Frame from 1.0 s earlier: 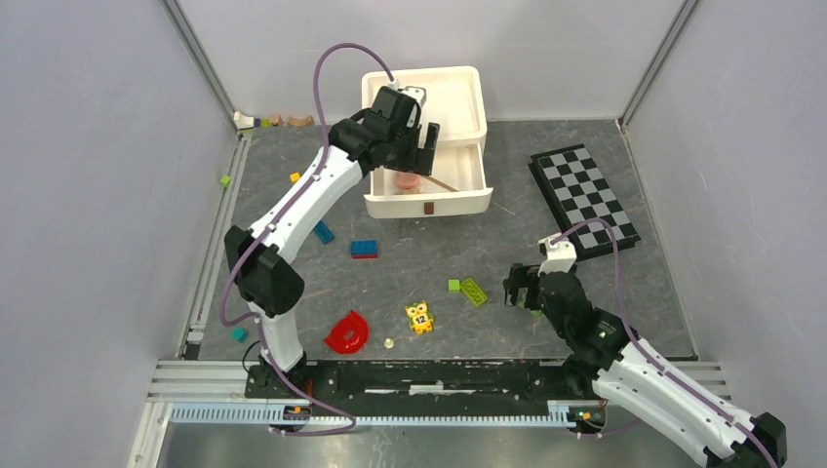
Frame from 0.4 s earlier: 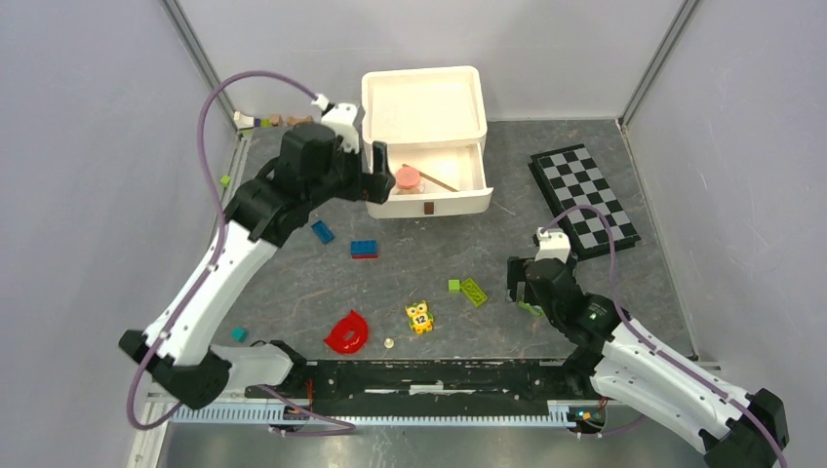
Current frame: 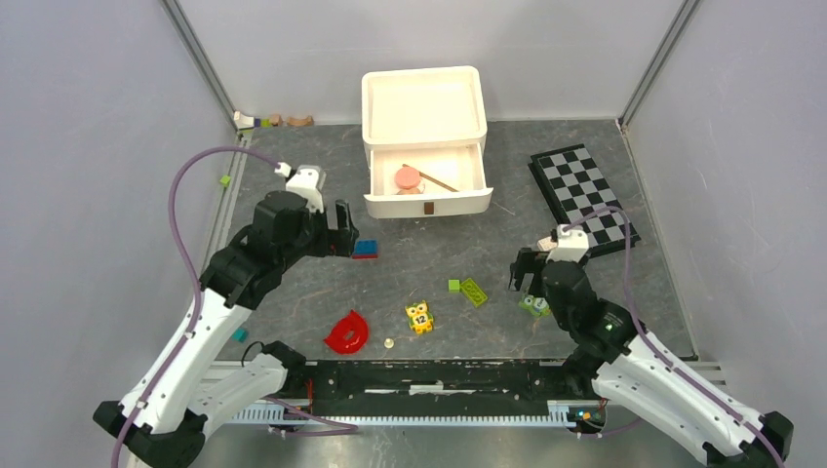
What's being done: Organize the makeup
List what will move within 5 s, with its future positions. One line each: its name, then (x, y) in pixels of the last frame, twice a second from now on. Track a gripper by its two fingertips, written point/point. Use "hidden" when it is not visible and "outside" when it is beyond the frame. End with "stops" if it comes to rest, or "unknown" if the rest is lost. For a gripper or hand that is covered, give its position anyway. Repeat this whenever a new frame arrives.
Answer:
white drawer with brown handle: (428, 181) (428, 181) (428, 181) (428, 180) (423, 170) (421, 167) (421, 167) (421, 167) (420, 166) (417, 162) (415, 159)
round pink makeup compact: (407, 178) (407, 178) (407, 178) (407, 177) (403, 165) (402, 162) (402, 162) (402, 162) (401, 160) (398, 156) (397, 154)
thin brown makeup pencil: (430, 178) (430, 178) (430, 178) (430, 177) (425, 165) (424, 162) stops
robot's left gripper: (318, 228)/(357, 232) (312, 258)/(350, 259) (312, 255)/(350, 255) stops
robot's right gripper: (511, 265)/(549, 266) (475, 246)/(509, 240) (428, 227)/(462, 221) (412, 204)/(444, 200) (401, 191)/(433, 182) (398, 185)/(420, 176) (404, 199)/(427, 192) (413, 193)/(436, 191) (419, 192)/(427, 192) (416, 187)/(416, 187) (414, 181)/(414, 181)

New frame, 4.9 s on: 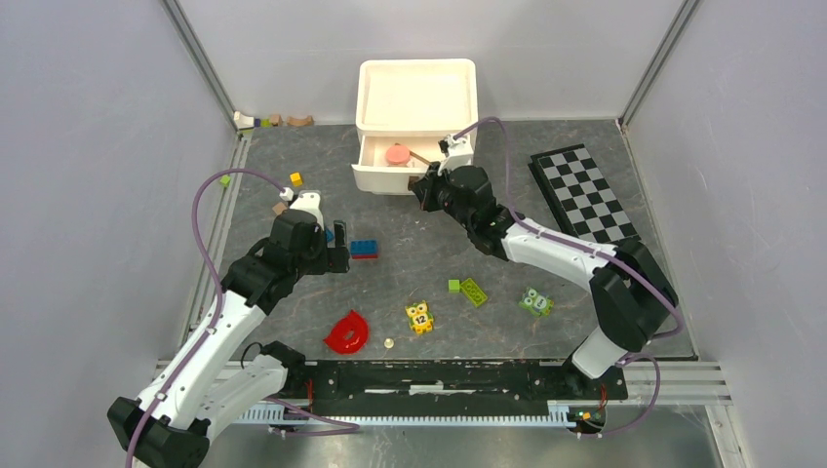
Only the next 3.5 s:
white drawer with brown handle: (415, 160) (416, 145) (417, 131) stops
robot's right gripper: (414, 182)/(414, 182) (418, 166)/(418, 166) (419, 150)/(419, 150) (418, 146)/(422, 146) (428, 151)/(444, 149) (466, 215)/(489, 208) (503, 266)/(537, 258) (509, 269)/(545, 260)

